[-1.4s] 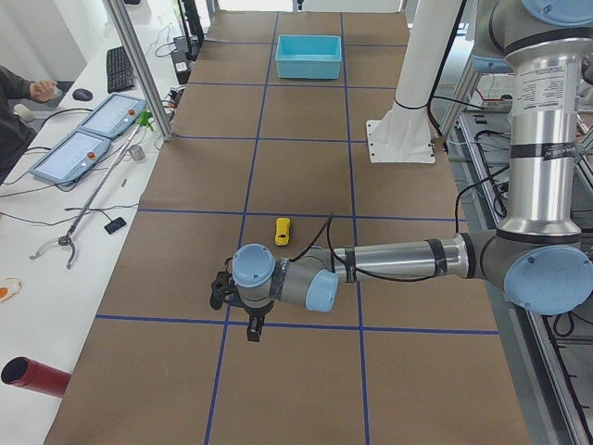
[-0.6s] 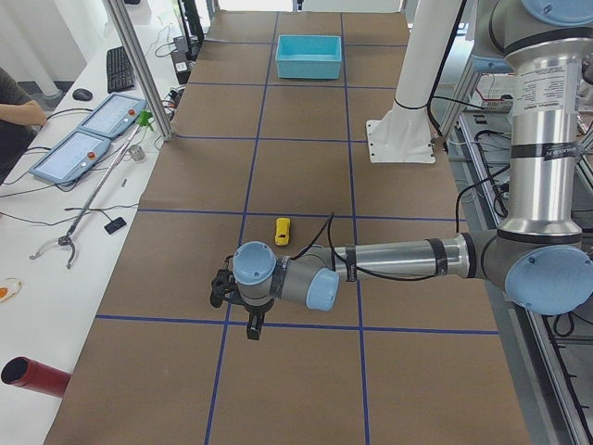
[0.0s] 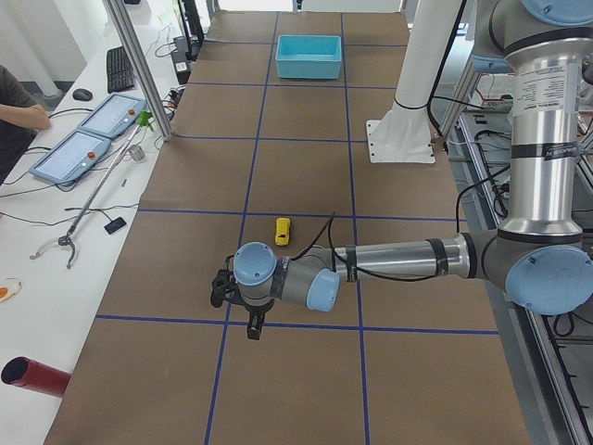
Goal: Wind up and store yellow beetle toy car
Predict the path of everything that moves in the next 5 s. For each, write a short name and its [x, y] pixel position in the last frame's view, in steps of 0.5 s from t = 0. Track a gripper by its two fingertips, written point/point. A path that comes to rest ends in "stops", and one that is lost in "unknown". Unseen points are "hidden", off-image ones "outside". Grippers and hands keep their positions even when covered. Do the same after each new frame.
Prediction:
robot's left gripper: [257, 331]/[264, 299] [251, 324]/[260, 293] [244, 286]/[258, 259] [252, 239]/[272, 219] [262, 222]/[286, 208] [272, 214]/[298, 211] [269, 216]/[295, 218] [267, 221]/[292, 220] [262, 227]/[287, 226] [265, 227]/[290, 228] [271, 232]/[295, 233]

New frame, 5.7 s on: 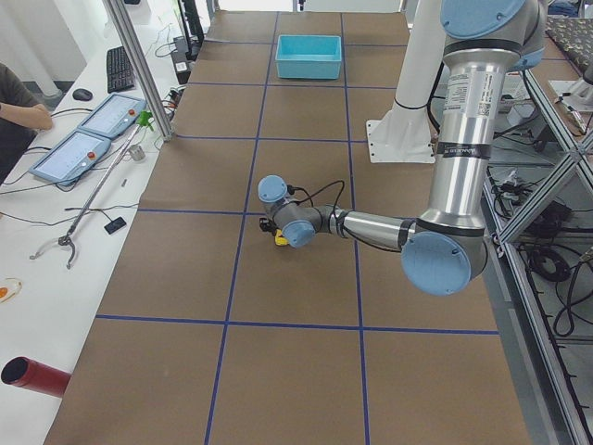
robot's left gripper: [274, 234]/[293, 235] [276, 230]/[288, 231] [275, 224]/[287, 226] [278, 221]/[289, 222] [280, 221]/[292, 222] [282, 225]/[293, 226] [283, 227]/[295, 228] [285, 232]/[297, 233] [286, 237]/[298, 238] [286, 241]/[298, 242] [287, 245]/[299, 245]

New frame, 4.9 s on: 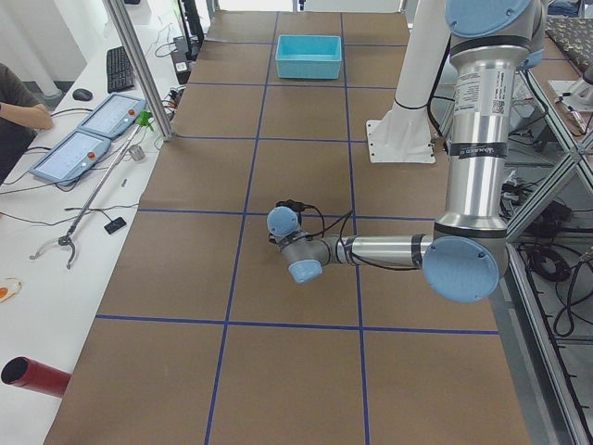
robot's left gripper: [287, 244]/[299, 245] [286, 246]/[298, 246] [282, 249]/[304, 250] [281, 250]/[306, 252] [277, 249]/[303, 251] [274, 246]/[299, 246] [274, 242]/[299, 242] [277, 240]/[302, 240] [283, 242]/[308, 242] [287, 244]/[303, 244] [281, 238]/[293, 238]

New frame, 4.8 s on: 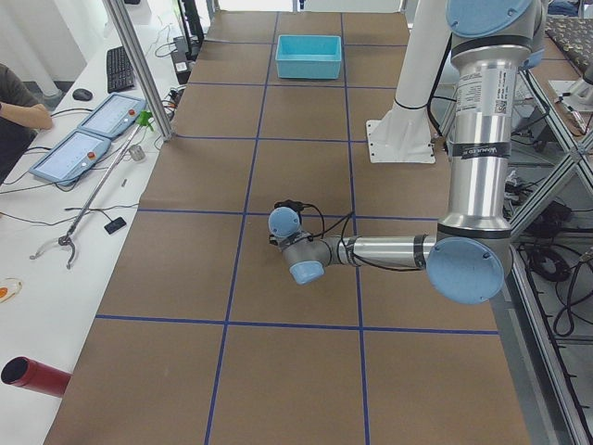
robot's left gripper: [285, 244]/[298, 244] [277, 229]/[290, 230] [276, 203]/[288, 204] [279, 184]/[290, 185] [282, 183]/[293, 185] [284, 189]/[295, 191] [285, 195]/[296, 196] [287, 202]/[298, 203] [286, 209]/[298, 210] [285, 211]/[296, 211] [284, 213]/[295, 214]

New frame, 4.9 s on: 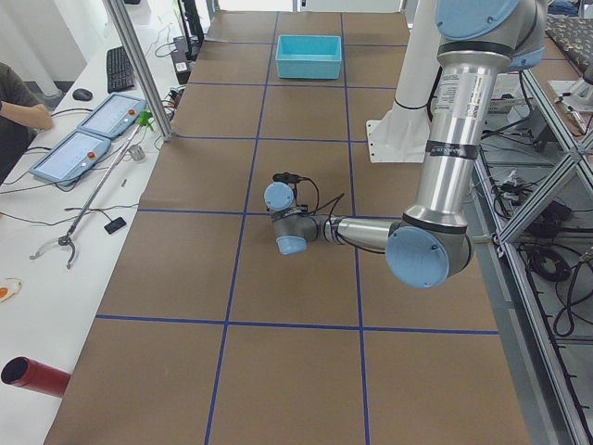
robot's left gripper: [284, 212]/[295, 213] [285, 216]/[297, 217] [287, 222]/[298, 222] [288, 227]/[299, 227] [289, 232]/[300, 232] [281, 233]/[305, 234] [280, 234]/[305, 235] [271, 233]/[296, 232] [258, 234]/[283, 226] [249, 278]/[269, 256] [240, 318]/[257, 291]

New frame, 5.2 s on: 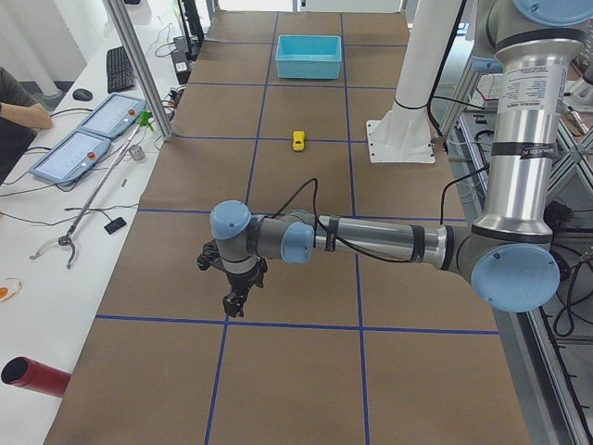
robot's left gripper: [239, 322]/[255, 292] [244, 313]/[253, 281] [248, 317]/[256, 285] [250, 320]/[257, 288] [246, 317]/[251, 284] [241, 315]/[248, 282] [242, 318]/[248, 285] [244, 323]/[250, 290] stops
robot's right gripper: [300, 10]/[303, 2] [299, 9]/[300, 2] [285, 14]/[284, 6] [273, 35]/[267, 27] [267, 46]/[258, 40] [276, 53]/[263, 51] [282, 70]/[264, 67] [287, 89]/[268, 87] [291, 118]/[272, 117] [303, 135]/[284, 135] [307, 132]/[288, 133]

